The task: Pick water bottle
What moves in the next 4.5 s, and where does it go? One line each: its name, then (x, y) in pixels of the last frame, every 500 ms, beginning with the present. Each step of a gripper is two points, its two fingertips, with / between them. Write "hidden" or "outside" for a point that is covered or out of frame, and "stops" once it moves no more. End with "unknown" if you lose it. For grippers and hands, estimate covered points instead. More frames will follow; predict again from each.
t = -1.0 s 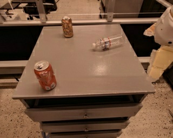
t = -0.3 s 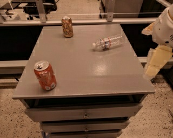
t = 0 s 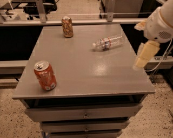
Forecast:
clear plastic water bottle: (109, 43) (109, 43) (109, 43) (109, 43) (109, 43) (109, 42) (108, 42) (110, 39) (112, 35) (108, 32)
robot gripper: (136, 68)/(135, 27) (125, 56)/(128, 19) (119, 52)/(122, 19) (114, 51)/(116, 22) (110, 51)/(109, 25) (108, 49)/(107, 32) (106, 48)/(105, 38) (107, 45)/(106, 35) (108, 41)/(108, 31) (104, 38)/(105, 27)

